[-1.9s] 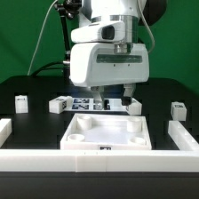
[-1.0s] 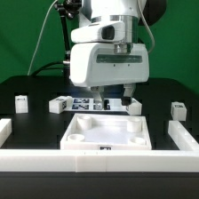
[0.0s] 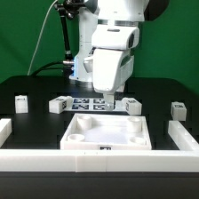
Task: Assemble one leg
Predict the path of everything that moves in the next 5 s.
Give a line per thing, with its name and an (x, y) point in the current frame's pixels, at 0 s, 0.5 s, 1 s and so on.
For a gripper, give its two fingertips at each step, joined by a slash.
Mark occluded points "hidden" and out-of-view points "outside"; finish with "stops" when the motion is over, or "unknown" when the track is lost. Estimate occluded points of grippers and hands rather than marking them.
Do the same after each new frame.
white square tabletop: (107, 133) (107, 133) (107, 133) (107, 133) (105, 134) (105, 134) (119, 135) (134, 136) (139, 136) stops
gripper: (110, 108)/(117, 100) (115, 112)/(118, 102) (109, 127)/(111, 114) (107, 127)/(110, 116) (109, 122)/(109, 121) (109, 122)/(109, 121) (114, 123)/(114, 122) (129, 125)/(128, 124) (132, 128)/(130, 121) (132, 131)/(129, 118) (134, 121)/(132, 109)

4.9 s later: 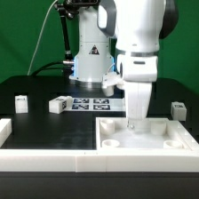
gripper: (132, 127)/(130, 115) (138, 98)/(137, 89) (134, 98)/(141, 90) (144, 96)/(167, 93) (162, 99)/(189, 99) (159, 100)/(186, 100) (165, 99)/(192, 99) (166, 104)/(192, 105) (162, 109)/(187, 111) (166, 110)/(182, 111) (168, 110)/(179, 110)

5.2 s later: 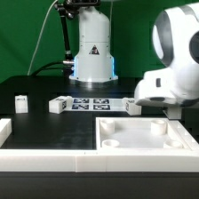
white table leg with tags: (174, 109) (164, 82) (160, 82) (158, 82) (169, 82) (181, 89) (184, 91) (185, 98) (186, 104) (180, 112) (179, 120)
gripper: (167, 109)/(178, 110) (156, 80)/(168, 81) (160, 89)/(172, 89) (147, 82)/(160, 82) (160, 85)/(173, 84) (174, 94)/(188, 92) (174, 94)/(188, 93) (177, 102)/(191, 101) (176, 107)/(191, 105) (171, 114)/(185, 112) (168, 123)/(183, 121)

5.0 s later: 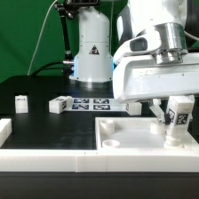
white square tabletop: (139, 136) (136, 136) (135, 136) (135, 136) (135, 136) (135, 136) (135, 136) (137, 136) (139, 136) stops
white table leg with tags: (179, 120) (174, 126) (173, 127) (172, 127) (171, 126) (171, 126) (171, 126) (174, 126) (176, 126) stops
gripper: (168, 123)/(183, 121) (167, 129)/(181, 128) (159, 134)/(179, 131) (152, 135)/(185, 131) (154, 111)/(188, 108) (154, 116)/(188, 111) (157, 116)/(190, 109) (166, 115)/(182, 111) (170, 115)/(186, 112) (168, 115)/(185, 115) (169, 113)/(181, 116)

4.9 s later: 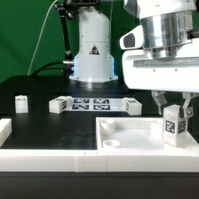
gripper: (168, 114)/(182, 116) (170, 113)/(181, 116) (167, 110)/(196, 116) (160, 120)/(197, 118) (162, 124)/(197, 118) (168, 124)/(192, 119) (168, 123)/(186, 121) (165, 122)/(182, 124) (165, 121)/(175, 124) (169, 120)/(174, 124) (165, 117)/(183, 126)

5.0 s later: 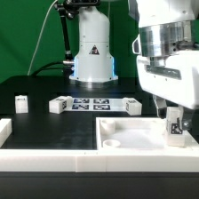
gripper: (165, 117)/(183, 126) (162, 119)/(195, 123) (162, 119)/outside (164, 122)/(190, 122) (167, 122)/(184, 122) (168, 121)/(183, 124) (172, 120)/(180, 124) (174, 120)/(177, 124) (166, 118)/(186, 127) (161, 119)/(195, 126) (157, 120)/(195, 123)

